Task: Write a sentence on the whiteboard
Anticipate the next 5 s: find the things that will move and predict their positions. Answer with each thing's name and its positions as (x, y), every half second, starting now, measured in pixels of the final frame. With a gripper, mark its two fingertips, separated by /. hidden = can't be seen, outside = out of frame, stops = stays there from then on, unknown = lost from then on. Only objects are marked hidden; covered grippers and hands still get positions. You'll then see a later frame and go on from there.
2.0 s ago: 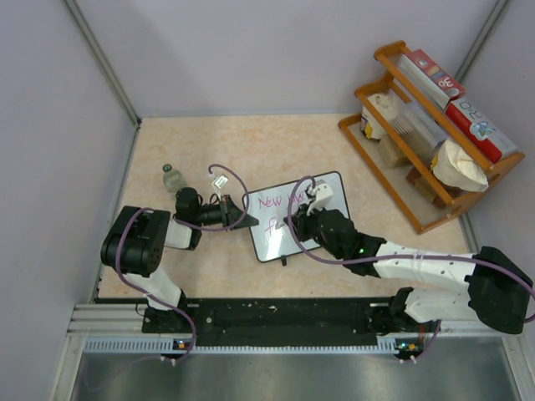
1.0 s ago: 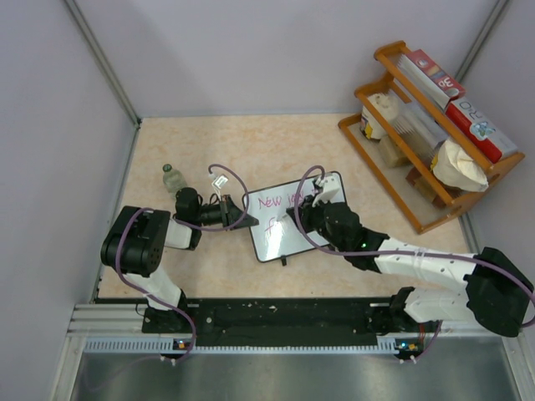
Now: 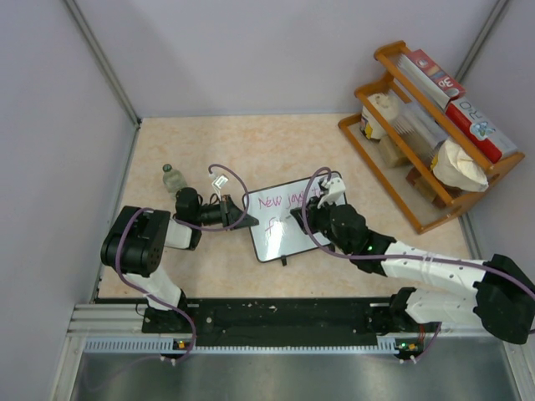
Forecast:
robot's right gripper: (293, 209)/(294, 209) (294, 211)/(295, 211) (293, 210)/(294, 210) (293, 212)/(294, 212) (293, 216)/(295, 216) (294, 215)/(295, 215) (294, 212)/(295, 211) (296, 211)/(297, 210) (297, 213)/(298, 213) (298, 216)/(299, 216) (305, 209)/(306, 209)

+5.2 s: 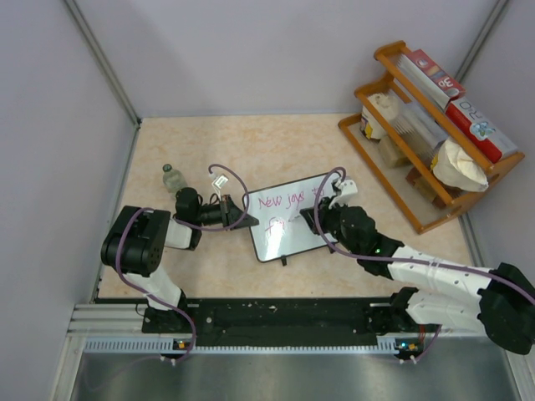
robot's right gripper: (303, 209)/(304, 209) (299, 210)/(300, 210) (300, 213)/(301, 213) (303, 214)/(304, 214) (305, 208)/(306, 208) (303, 197)/(304, 197) (303, 200)/(304, 200) (303, 205)/(304, 205) (304, 210)/(305, 210) (305, 214)/(306, 213) (307, 214)/(308, 214)

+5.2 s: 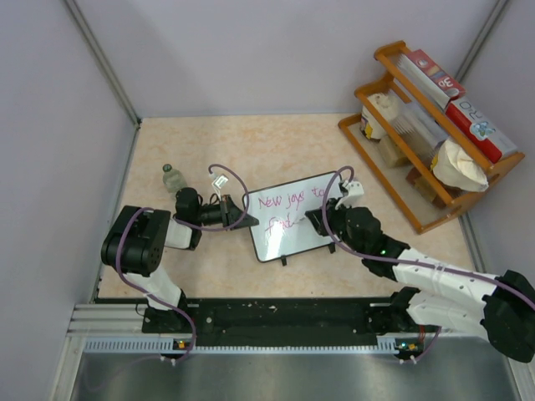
pink and white marker: (315, 212) (320, 208) (319, 209) (319, 209) (325, 208) (328, 208) (329, 217) (329, 229) (329, 255) (329, 268) (322, 261)
robot's left gripper: (258, 221)/(258, 221) (258, 221)/(258, 221) (258, 221)/(258, 221) (258, 221)/(258, 221) (258, 221)/(258, 221) (258, 221)/(258, 221) (251, 218)/(256, 220) (229, 213)/(246, 218) (198, 211)/(221, 210) (198, 215)/(221, 213) (201, 216)/(224, 215)
robot's right gripper: (308, 211)/(309, 211) (314, 207)/(315, 207) (313, 208)/(314, 208) (312, 208)/(314, 208) (319, 206)/(320, 206) (324, 206)/(325, 206) (322, 214)/(323, 214) (322, 225)/(323, 225) (322, 254)/(322, 254) (324, 268)/(324, 268) (317, 263)/(332, 273)

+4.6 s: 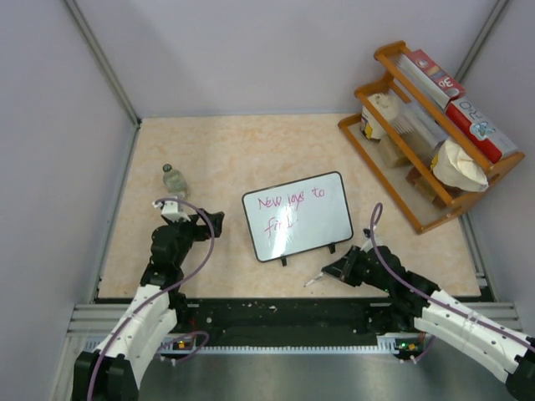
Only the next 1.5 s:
pink and white marker: (329, 270) (321, 260) stops
robot's right gripper: (324, 269)/(325, 270) (317, 262)/(332, 272) (319, 253)/(338, 257) (328, 227)/(355, 224)

